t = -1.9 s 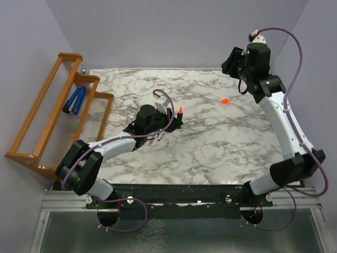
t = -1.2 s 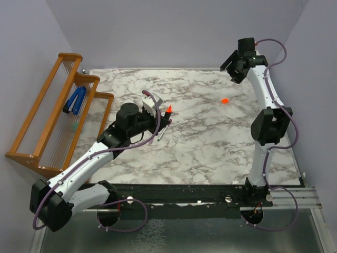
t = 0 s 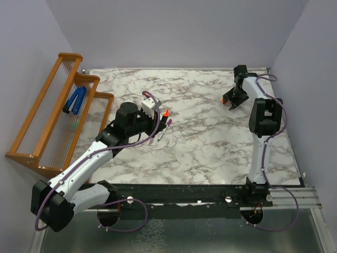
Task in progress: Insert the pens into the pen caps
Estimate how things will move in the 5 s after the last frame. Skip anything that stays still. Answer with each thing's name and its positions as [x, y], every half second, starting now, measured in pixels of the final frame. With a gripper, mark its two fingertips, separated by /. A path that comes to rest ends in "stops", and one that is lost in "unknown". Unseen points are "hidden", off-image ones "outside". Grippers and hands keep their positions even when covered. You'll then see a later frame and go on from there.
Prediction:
orange pen cap: [224, 100] [225, 99] [225, 99] [225, 99] [224, 99] [222, 103] [215, 115] [214, 119] stops
robot's right gripper: [225, 104]/[230, 109] [224, 99]/[228, 104] [225, 89]/[229, 95] [226, 95]/[229, 98] [226, 97]/[229, 99] [222, 99]/[224, 101] [211, 111]/[213, 112] [204, 124]/[208, 125] [205, 87]/[222, 93] [212, 101]/[222, 108] [213, 112]/[221, 117]

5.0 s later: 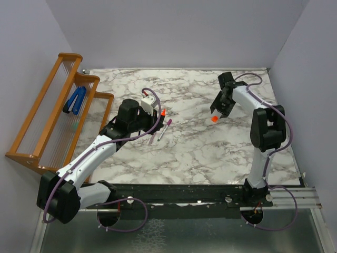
black highlighter with orange tip: [162, 119] [162, 119] [161, 118] [161, 118] [162, 119] [169, 124] [181, 127] [182, 124] [183, 123] [184, 121] [184, 119]
orange pen cap: [214, 119] [215, 119] [215, 119] [216, 120] [210, 111] [202, 109] [194, 110] [186, 111] stops
robot's left gripper: [163, 124]/[163, 124] [163, 124]/[163, 124] [162, 124]/[162, 124] [162, 124]/[162, 124] [162, 125]/[162, 125] [171, 130]/[171, 130] [183, 132]/[183, 132] [184, 130]/[184, 130] [185, 128]/[185, 128] [186, 126]/[186, 126] [187, 123]/[187, 123]
robot's right gripper: [214, 113]/[221, 117] [213, 117]/[220, 120] [214, 117]/[219, 119] [215, 117]/[218, 119] [209, 105]/[213, 106] [199, 104]/[204, 104] [190, 106]/[195, 106] [185, 106]/[189, 105] [184, 103]/[188, 103] [185, 104]/[190, 104] [185, 106]/[190, 106]

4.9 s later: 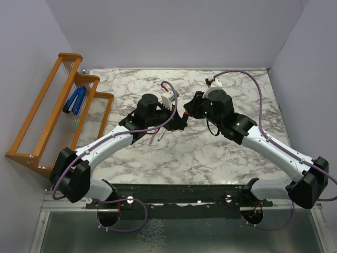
black highlighter with orange tip: [184, 119] [184, 119] [183, 118] [182, 117] [181, 116] [180, 115] [180, 113] [180, 111] [171, 74] [173, 78] [176, 105]
orange pen cap: [186, 111] [186, 110] [185, 109] [185, 109] [183, 108] [182, 107] [183, 104] [183, 101] [171, 66] [173, 70] [178, 97]
robot's left gripper: [187, 123]/[187, 123] [188, 121]/[188, 121] [186, 122]/[186, 122] [185, 121]/[185, 121] [182, 120]/[182, 120] [182, 120]/[182, 120] [182, 116]/[182, 116] [182, 114]/[182, 114] [173, 62]/[173, 62] [175, 73]/[175, 73] [179, 115]/[179, 115]
robot's right gripper: [185, 105]/[190, 105] [185, 105]/[190, 105] [184, 106]/[189, 107] [183, 106]/[187, 106] [181, 105]/[185, 105] [179, 106]/[184, 106] [180, 104]/[184, 104] [179, 103]/[183, 103] [175, 152]/[175, 152] [175, 137]/[188, 130] [185, 106]/[192, 95]

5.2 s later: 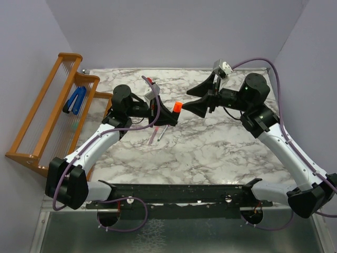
black highlighter with orange tip: [175, 115] [176, 116] [178, 114] [179, 113] [180, 111] [181, 105] [179, 104] [179, 102] [179, 100] [176, 99] [176, 99]
orange pen cap: [178, 107] [179, 108] [180, 106] [181, 106] [182, 103] [183, 98] [181, 97] [181, 94] [181, 93] [179, 92] [178, 92]
robot's left gripper: [178, 121]/[178, 121] [179, 122]/[179, 122] [180, 120]/[180, 120] [181, 120]/[181, 120] [182, 116]/[182, 116] [183, 109]/[183, 109] [181, 108]/[181, 108] [182, 106]/[182, 106] [181, 105]/[181, 105] [179, 104]/[179, 104] [178, 105]/[178, 105]
robot's right gripper: [183, 105]/[186, 92] [180, 105]/[181, 94] [178, 108]/[180, 97] [179, 105]/[179, 101] [180, 101]/[180, 100] [180, 96]/[181, 95] [177, 98]/[178, 96] [178, 96]/[178, 94] [178, 95]/[178, 93] [175, 95]/[175, 93] [174, 96]/[174, 93]

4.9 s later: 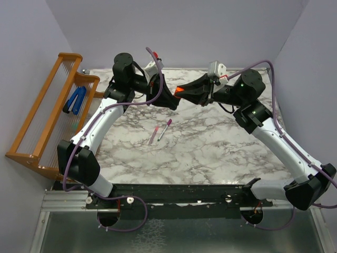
black highlighter with orange tip: [176, 100] [175, 99] [175, 98] [174, 96] [173, 96] [172, 98] [166, 120] [161, 129] [147, 128] [144, 131] [146, 132]
orange pen cap: [179, 92] [178, 92] [178, 91] [177, 89] [175, 88] [174, 89] [168, 111] [164, 121] [150, 122] hidden [152, 125]
robot's left gripper: [178, 105]/[178, 105] [177, 104]/[177, 104] [177, 104]/[177, 104] [176, 101]/[176, 101] [176, 99]/[176, 99] [175, 103]/[175, 103] [171, 128]/[171, 128] [164, 133]/[164, 133] [148, 133]/[148, 133] [143, 134]/[145, 135] [143, 133]/[147, 134]
robot's right gripper: [174, 96]/[174, 93] [173, 96]/[173, 93] [172, 96]/[173, 92] [170, 93]/[171, 90] [170, 91]/[171, 87] [168, 92]/[169, 88] [164, 115]/[167, 107] [175, 84]/[187, 74] [196, 118]/[209, 110] [202, 129]/[215, 121] [204, 128]/[218, 122]

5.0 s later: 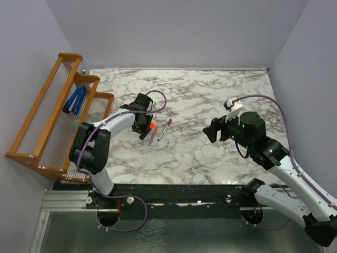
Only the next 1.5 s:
robot's left gripper: [143, 133]/[147, 134] [137, 105]/[154, 110] [132, 101]/[150, 106] [132, 101]/[150, 106]
robot's right gripper: [204, 128]/[218, 122] [207, 119]/[223, 115] [210, 114]/[228, 112] [209, 114]/[226, 112]

